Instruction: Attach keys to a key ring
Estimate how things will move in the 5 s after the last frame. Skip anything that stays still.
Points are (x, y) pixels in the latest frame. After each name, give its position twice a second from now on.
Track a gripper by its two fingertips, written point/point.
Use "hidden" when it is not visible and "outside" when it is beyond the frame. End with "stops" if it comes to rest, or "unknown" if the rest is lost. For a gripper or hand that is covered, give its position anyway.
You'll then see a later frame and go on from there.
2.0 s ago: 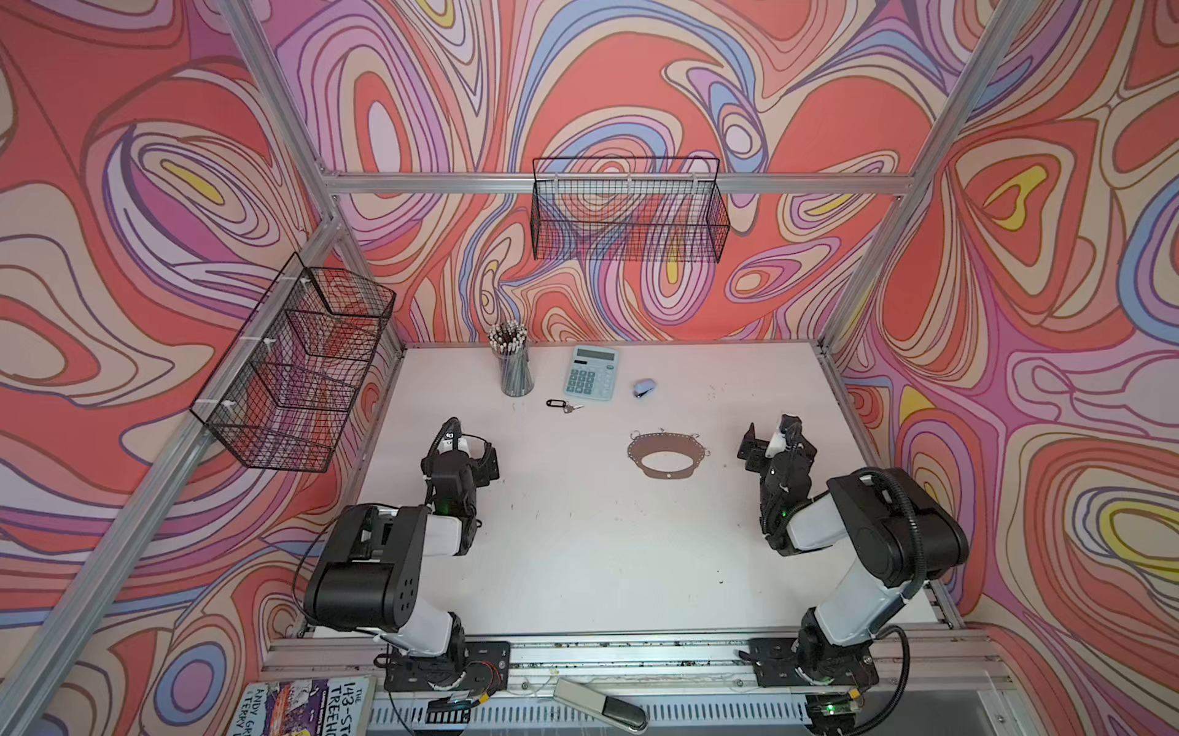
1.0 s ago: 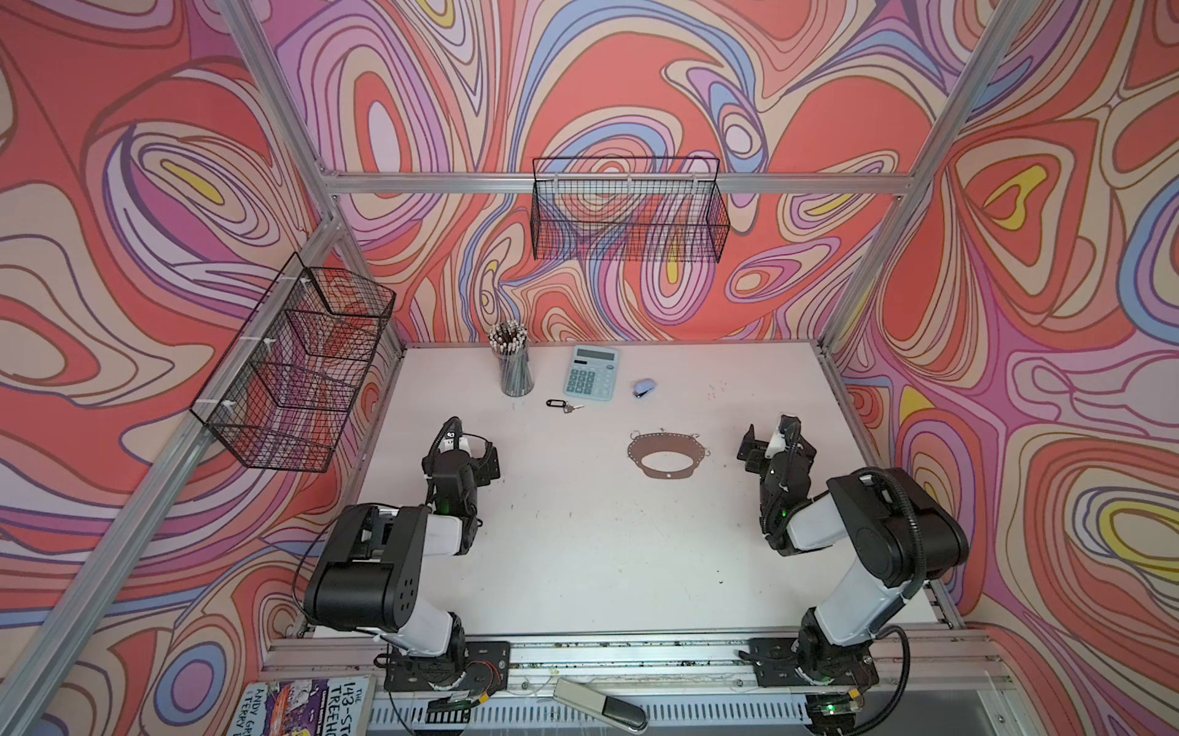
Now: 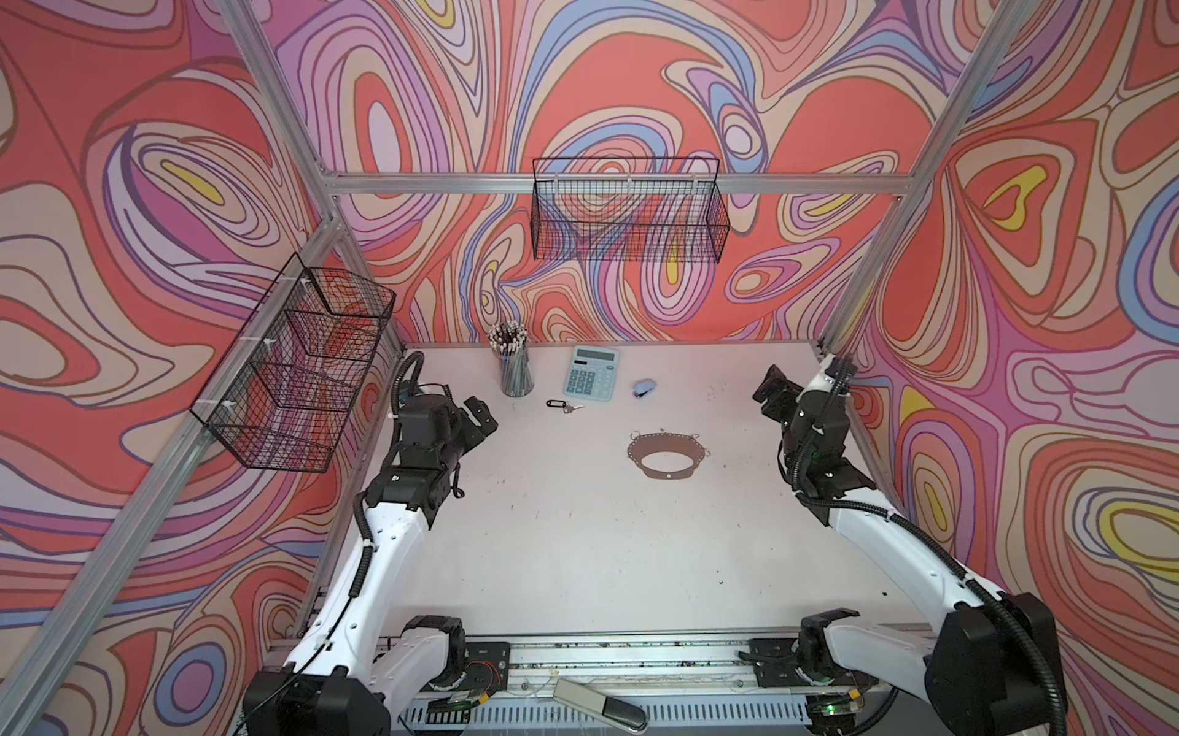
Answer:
flat metal key ring plate: (667, 453) (666, 453) (666, 453) (662, 460) (648, 492) (641, 510) stops
key with black tag: (560, 403) hidden hidden hidden hidden hidden hidden hidden hidden hidden (700, 486)
robot's left gripper: (443, 432)/(482, 404) (517, 437)/(551, 425) (566, 428)/(598, 422) (553, 426)/(590, 420) (559, 420)/(587, 417) (565, 400)/(580, 398) (561, 402)/(571, 403) (564, 402)/(568, 402) (577, 401)/(578, 401) (689, 446)/(689, 446) (689, 476)/(705, 484)
robot's right gripper: (772, 366)/(815, 388) (714, 406)/(751, 418) (694, 416)/(712, 421) (663, 429)/(675, 432) (646, 472)/(658, 473) (655, 448)/(669, 449) (660, 447)/(675, 449) (660, 450)/(675, 450) (675, 472)/(691, 474) (734, 448)/(751, 454) (731, 475)/(748, 480)

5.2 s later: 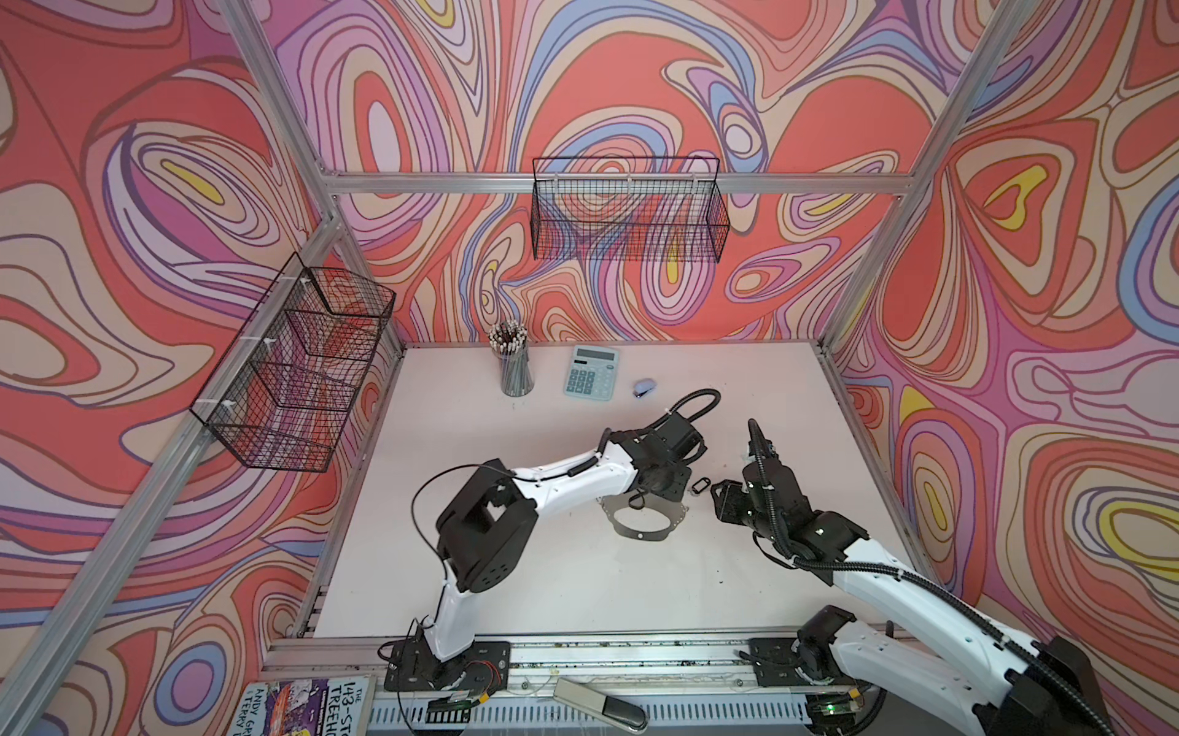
flat metal key ring plate: (641, 510) (641, 510) (643, 510) (646, 508) (650, 505) (633, 486) (586, 440) (632, 421) (603, 415) (613, 428) (629, 432)
robot's left gripper: (663, 478)/(679, 485) (642, 514)/(658, 520) (683, 501)/(696, 508) (680, 511)/(687, 515) (682, 509)/(682, 509) (670, 454)/(671, 454) (616, 421)/(616, 421) (612, 384)/(612, 384) stops
robot's right gripper: (713, 488)/(730, 491) (707, 490)/(725, 494) (730, 481)/(748, 488) (733, 482)/(750, 489) (729, 485)/(747, 492) (702, 441)/(718, 444) (668, 384)/(676, 382) (653, 372)/(658, 368) (643, 374)/(644, 371) (631, 382)/(631, 378) (618, 384)/(618, 381)

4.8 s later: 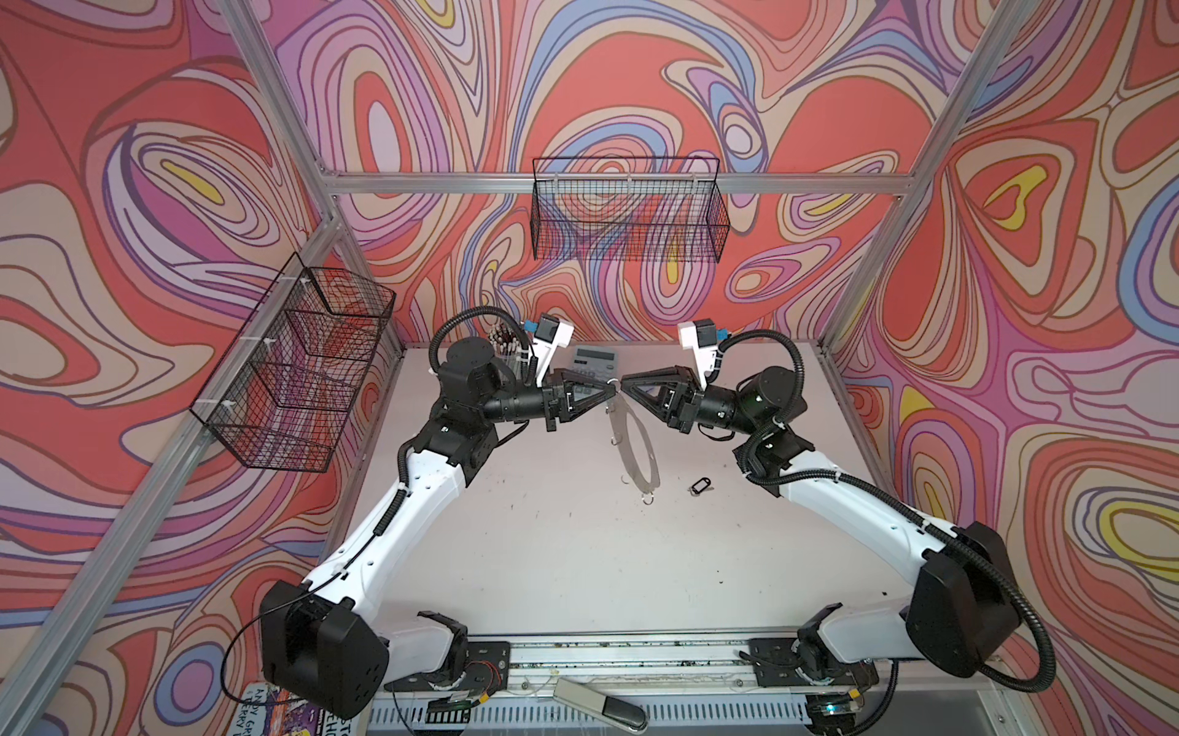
flat metal key ring plate: (634, 440) (623, 421) (602, 434) (616, 435) (615, 438) (619, 440) (622, 435) (616, 430) (618, 427) (616, 436) (608, 441)
robot's right gripper: (623, 384)/(622, 381) (615, 386)/(615, 385) (614, 386)/(614, 386) (614, 387)/(614, 387) (610, 394)/(610, 394) (617, 393)/(617, 393) (620, 384)/(620, 384) (622, 384)/(622, 384) (622, 386)/(621, 385) (644, 387)/(648, 378) (645, 382)/(648, 374)

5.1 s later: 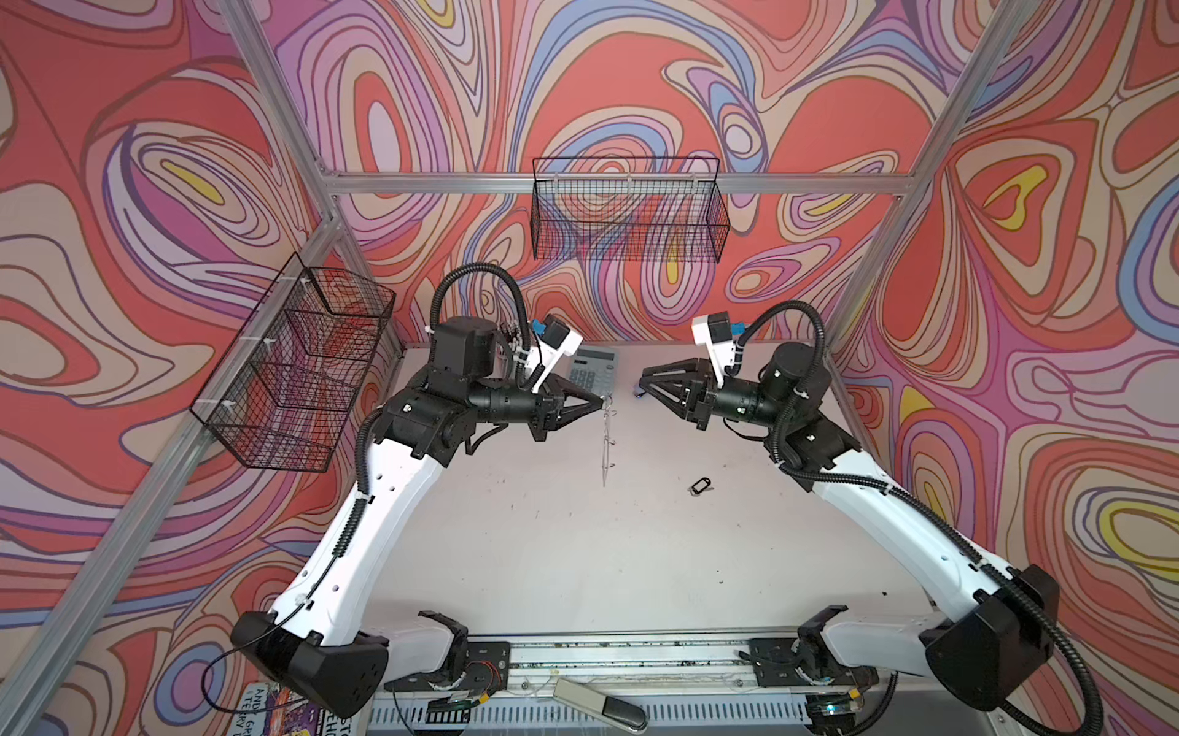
flat metal key ring plate: (606, 442) (601, 454) (606, 460) (612, 456) (604, 467) (601, 461) (608, 426) (634, 408) (626, 406) (615, 407) (625, 423)
robot's left gripper: (600, 403)/(600, 403) (599, 415)/(599, 415) (599, 415)/(599, 415) (598, 421)/(599, 421) (599, 423)/(599, 423) (599, 412)/(605, 420) (593, 386)/(603, 395) (590, 359)/(599, 367) (615, 356)/(622, 365) (622, 362)/(622, 363) (621, 370)/(621, 370)
robot's right gripper: (641, 381)/(643, 374) (614, 402)/(614, 395) (608, 419)/(608, 414) (603, 417)/(603, 417) (604, 422)/(604, 422) (608, 426)/(608, 425) (627, 381)/(627, 381) (640, 354)/(640, 354) (628, 359)/(627, 359) (628, 358)/(628, 358) (648, 360)/(647, 353)

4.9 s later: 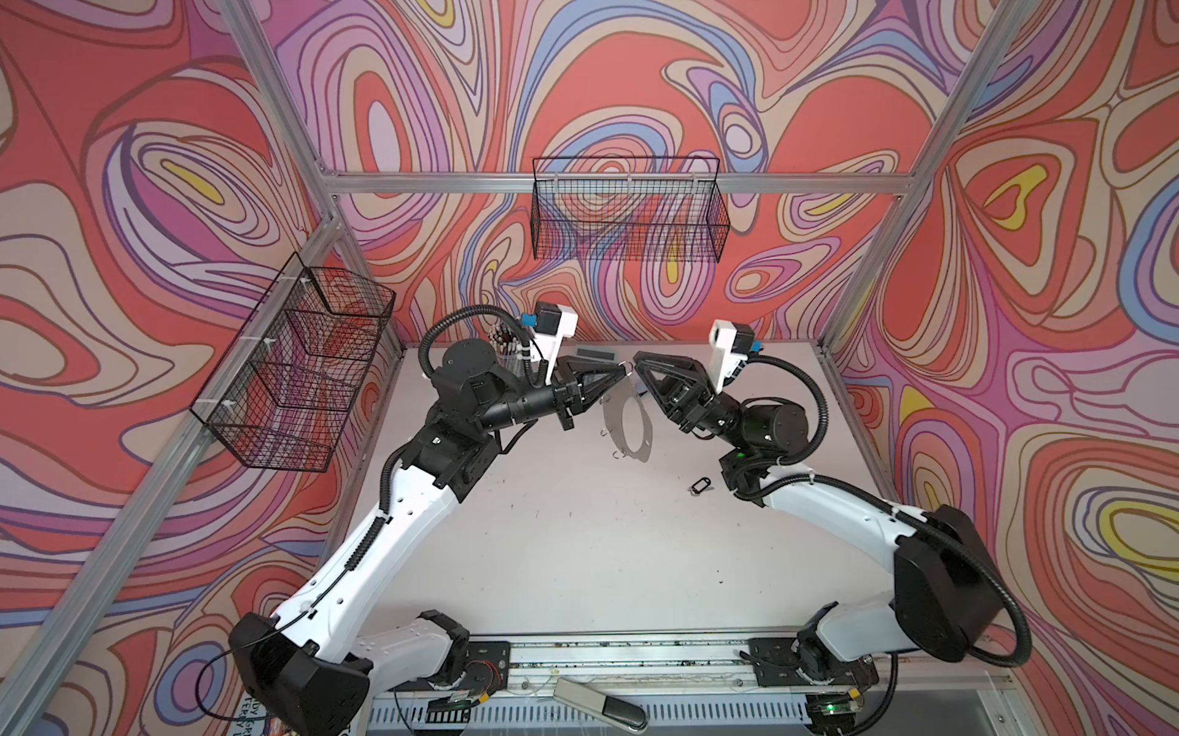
flat metal key ring plate: (628, 418) (613, 445) (610, 453) (608, 462) (605, 461) (615, 463) (627, 430) (642, 421) stops
robot's left gripper: (623, 370)/(623, 370) (615, 391)/(615, 391) (611, 411)/(611, 411) (613, 412)/(613, 412) (611, 417)/(611, 417) (609, 404)/(617, 415) (597, 384)/(611, 400) (609, 365)/(621, 377) (628, 362)/(637, 373) (622, 363)/(630, 373) (637, 371)/(643, 382)
robot's right gripper: (638, 364)/(636, 357) (634, 376)/(635, 367) (623, 407)/(623, 400) (616, 411)/(616, 408) (616, 416)/(616, 415) (621, 419)/(621, 419) (638, 382)/(638, 381) (650, 369)/(650, 369) stops

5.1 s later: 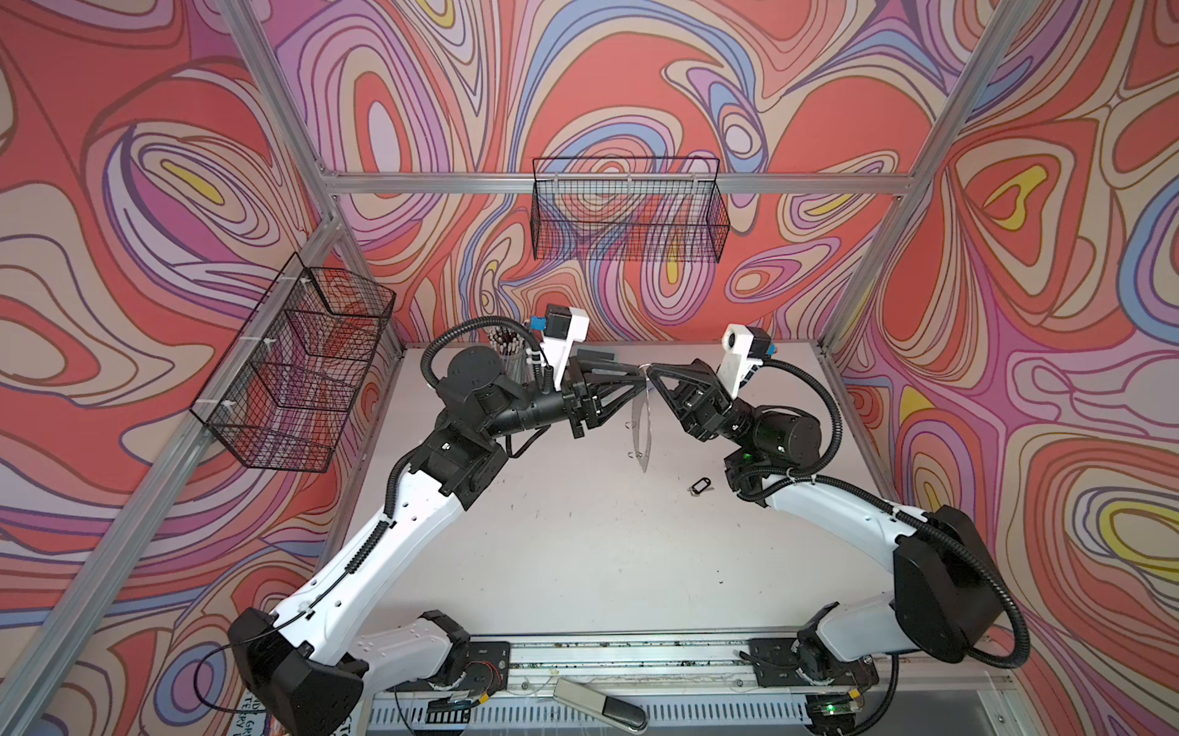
flat metal key ring plate: (641, 423) (647, 425) (635, 439) (626, 461) (618, 465) (622, 463) (620, 462) (626, 466) (623, 468) (621, 460) (631, 447)
robot's left gripper: (637, 371)/(644, 382) (639, 374)/(639, 374) (632, 383)/(632, 383) (618, 419)/(618, 420) (616, 424)/(616, 424) (614, 428)/(614, 429) (618, 427)/(618, 427) (619, 428)/(619, 428) (619, 429)/(619, 429) (610, 410)/(621, 425) (607, 382)/(618, 392)
robot's right gripper: (651, 369)/(651, 369) (648, 372)/(647, 369) (647, 380)/(649, 372) (626, 402)/(628, 395) (626, 425)/(626, 419) (622, 428)/(622, 424) (620, 432)/(620, 428) (622, 432)/(621, 429) (622, 431)/(622, 431) (624, 426)/(624, 426) (643, 387)/(643, 387)

